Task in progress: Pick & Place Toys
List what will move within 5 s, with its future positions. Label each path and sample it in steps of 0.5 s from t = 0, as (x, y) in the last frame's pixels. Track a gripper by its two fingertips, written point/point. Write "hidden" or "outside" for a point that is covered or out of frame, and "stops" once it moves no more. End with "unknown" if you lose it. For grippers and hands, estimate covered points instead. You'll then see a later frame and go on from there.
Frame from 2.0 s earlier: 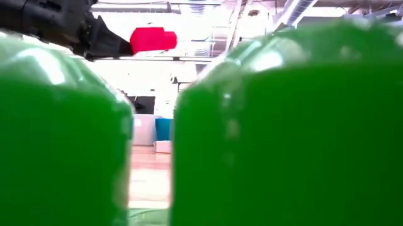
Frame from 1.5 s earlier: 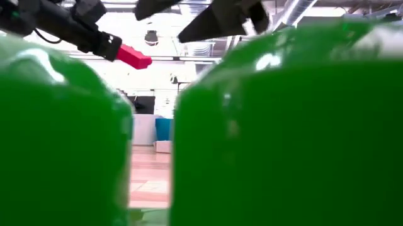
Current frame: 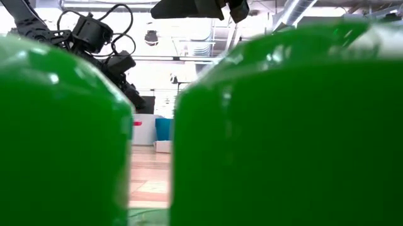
bright green toy brick: (201, 154) (201, 154) (201, 154) (201, 154) (201, 154) (201, 154) (201, 154) (201, 154) (201, 154) (201, 154) (214, 156)
robot's left gripper: (138, 95)/(144, 102) (159, 88)/(156, 88) (121, 65)/(92, 47) (100, 99)/(52, 83) (112, 129)/(49, 122) (73, 131)/outside (58, 123)/outside (48, 180)/outside outside outside outside
robot's right gripper: outside/(153, 15) outside/(153, 11) outside outside stops

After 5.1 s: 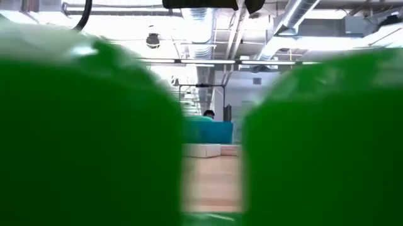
bright green toy brick: (217, 157) (242, 157) (314, 177) (343, 185) (343, 185) (343, 185) (343, 185) (343, 185) (353, 186) (348, 184) hidden
blue toy brick: hidden hidden (398, 163) (398, 163) (398, 163) (398, 163) (398, 163) (398, 163) hidden (353, 154) (350, 154)
robot's left gripper: outside (146, 221)/outside (232, 177)/(243, 195) (249, 178)/(265, 193) (245, 192)/(250, 224) (168, 129)/(148, 139) (106, 79)/(88, 61) (99, 73)/(81, 53) stops
robot's right gripper: outside/(163, 1) outside/(162, 1) outside/(162, 1) outside/(164, 2) outside/(232, 6) outside outside/(291, 41) outside/(371, 84) outside outside (364, 153)/(343, 146)

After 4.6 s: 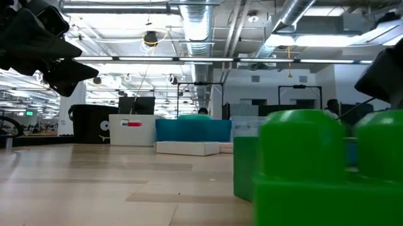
bright green toy brick: (346, 183) hidden hidden (157, 29) (135, 7) (125, 0) (122, 0) (122, 0) (124, 2) (126, 12) (128, 25)
long dark green toy brick: (277, 169) (281, 165) (286, 161) stops
robot's left gripper: (98, 72)/(83, 54) (98, 72)/(83, 55) (97, 72)/(83, 56) (95, 69)/(79, 55) (96, 30)/(68, 16) (106, 13)/outside (126, 5)/outside (123, 0)/outside (125, 4)/outside (129, 15)/(125, 10) (121, 24)/(124, 23)
robot's right gripper: outside (328, 75)/(320, 78) outside (184, 44)/(191, 41) (142, 12)/(151, 16) (132, 5)/(143, 10) (131, 3)/(141, 9) (131, 3)/(141, 9) outside/(140, 2) outside outside

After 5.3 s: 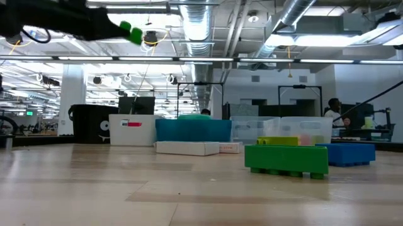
long dark green toy brick: (286, 161) (286, 161) (286, 161) (286, 161) (286, 161) (286, 161) (286, 161) (286, 161) (286, 161) (255, 145) (216, 126)
lime toy brick: (278, 151) (278, 151) (278, 151) (278, 151) (278, 151) (278, 151) (278, 151) (278, 151) (286, 151) stops
robot's left gripper: (125, 35)/(129, 34) (135, 83)/(139, 83) (139, 96)/(149, 96) (155, 68)/(140, 48) (145, 46)/(122, 19) (144, 45)/(121, 17) (155, 74)/(121, 48) (225, 136)/(196, 133) (288, 161)/(283, 163) (300, 175)/(297, 185) (279, 166)/(275, 173)
robot's right gripper: outside (209, 52)/(245, 60) (95, 18)/(149, 43) outside outside (370, 22)/(358, 69) (304, 21)/(301, 66) (281, 38)/(289, 71) (271, 42)/(283, 71) (266, 46)/(279, 75) (267, 46)/(279, 74)

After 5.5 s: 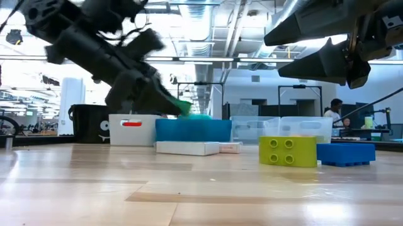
long dark green toy brick: (176, 107) (153, 82) (136, 98) (127, 125) stops
robot's left gripper: (182, 109)/(181, 113) (144, 70)/(148, 70) (135, 84)/(145, 85) (160, 92)/(153, 74) (172, 86)/(152, 73) (201, 104)/(191, 96) (159, 38)/(161, 31) (128, 50)/(133, 51) (124, 83)/(129, 90) (121, 93)/(129, 96) (125, 113)/(131, 119)
robot's right gripper: (265, 45)/(278, 73) (252, 52)/(269, 77) (247, 58)/(265, 81) (247, 58)/(265, 81) (247, 58)/(265, 81) (248, 60)/(266, 82) (238, 43)/(256, 70) (210, 66)/(230, 87) (193, 61)/(211, 78) (193, 64)/(211, 77) (193, 65)/(211, 78)

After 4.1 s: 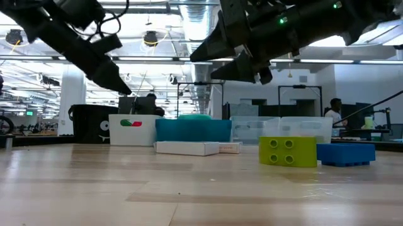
long dark green toy brick: (127, 125) (127, 125) (127, 124) (129, 119) (130, 113) (141, 76) (146, 38) hidden hidden hidden hidden
robot's left gripper: (124, 88)/(130, 93) (121, 95)/(128, 98) (126, 116)/(132, 122) (125, 121)/(128, 126) (133, 114)/(135, 116) (148, 74)/(150, 74) (163, 23)/(162, 17) outside outside outside (190, 5)/outside
robot's right gripper: (192, 60)/(211, 76) (193, 64)/(211, 77) (193, 65)/(211, 78) (193, 65)/(211, 77) (193, 65)/(211, 77) (200, 35)/(219, 53) outside outside outside/(282, 5) outside outside/(244, 9)

